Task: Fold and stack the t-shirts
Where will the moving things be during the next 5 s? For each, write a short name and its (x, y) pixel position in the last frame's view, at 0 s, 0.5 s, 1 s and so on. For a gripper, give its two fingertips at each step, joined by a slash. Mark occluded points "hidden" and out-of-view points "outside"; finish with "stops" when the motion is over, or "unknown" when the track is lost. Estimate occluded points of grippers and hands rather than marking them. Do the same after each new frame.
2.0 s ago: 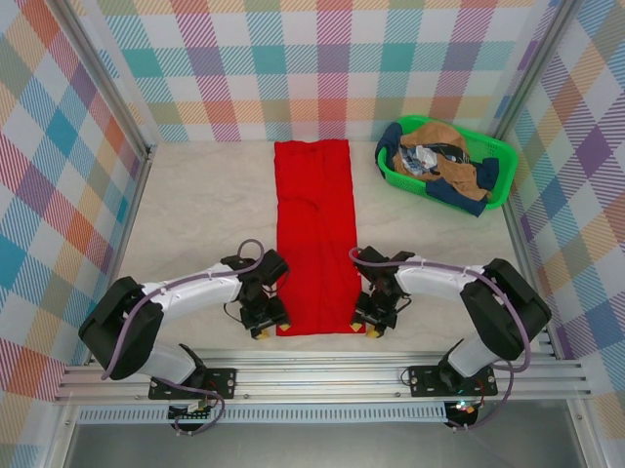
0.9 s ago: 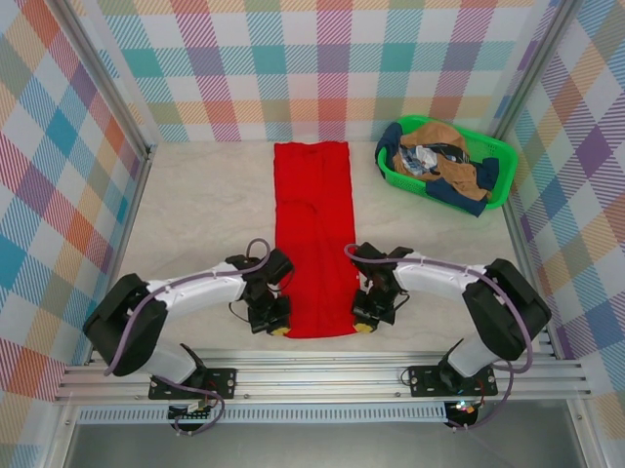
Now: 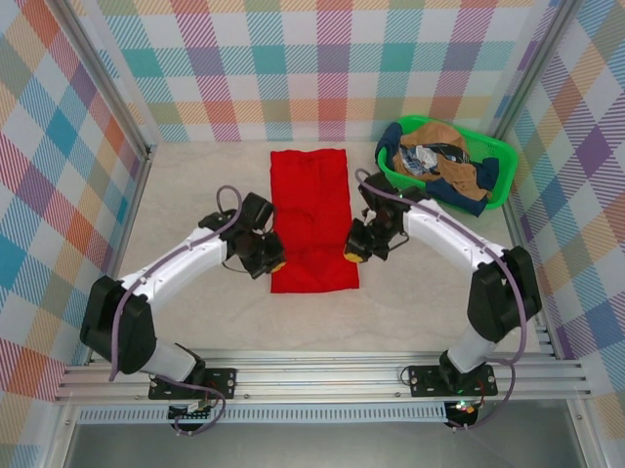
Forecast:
red t-shirt with bear print: (312, 223) (312, 215) (311, 212) (311, 212) (311, 212) (312, 210) (314, 217) (318, 238) (321, 259) (321, 259) (320, 253)
robot's left gripper: (280, 264)/(280, 264) (278, 227)/(278, 227) (272, 216)/(285, 207) (262, 262)/(275, 250) (276, 275)/(283, 265) (281, 266)/(282, 265) (280, 273)/(280, 273) (280, 321)/(280, 320) (282, 290)/(282, 290) (280, 257)/(280, 257) (284, 231)/(284, 231)
robot's right gripper: (349, 257)/(349, 257) (346, 220)/(346, 220) (338, 203)/(349, 209) (356, 241)/(367, 248) (347, 260)/(357, 267) (346, 259)/(349, 261) (350, 273)/(350, 273) (361, 316)/(361, 316) (363, 289)/(363, 289) (364, 259)/(364, 259) (358, 230)/(358, 230)

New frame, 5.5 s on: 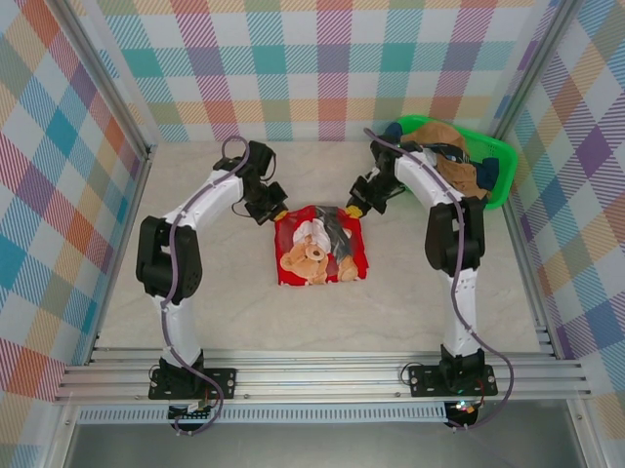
red t-shirt with bear print: (319, 247) (319, 243) (318, 242) (318, 241) (311, 238) (299, 232) (239, 206) (199, 189) (188, 186) stops
robot's left gripper: (281, 215)/(281, 214) (264, 213)/(279, 202) (271, 254)/(282, 246) (276, 247)/(286, 243) (276, 249)/(287, 245) (273, 235)/(273, 235) (204, 193)/(204, 193) (163, 178)/(163, 178) (150, 178)/(166, 168) (144, 163)/(171, 136) (144, 249)/(178, 226)
robot's right gripper: (349, 214)/(349, 214) (345, 196)/(358, 205) (361, 222)/(375, 229) (360, 218)/(374, 225) (360, 219)/(374, 227) (358, 207)/(370, 215) (359, 203)/(371, 211) (368, 209)/(380, 217) (371, 214)/(383, 223) (387, 185)/(414, 198) (427, 204)/(463, 217)

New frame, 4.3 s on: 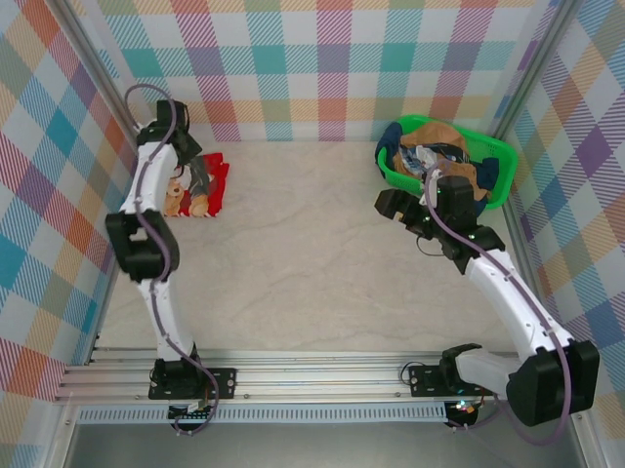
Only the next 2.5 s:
robot's left gripper: (156, 172)/(182, 152) (144, 225)/(172, 197) (169, 269)/(204, 257) (182, 247)/(214, 237) (190, 236)/(222, 230) (190, 236)/(223, 230)
robot's right gripper: (378, 200)/(400, 212) (409, 184)/(442, 198) (432, 243)/(470, 250) (428, 231)/(462, 237) (421, 225)/(454, 228) (420, 224)/(452, 228)

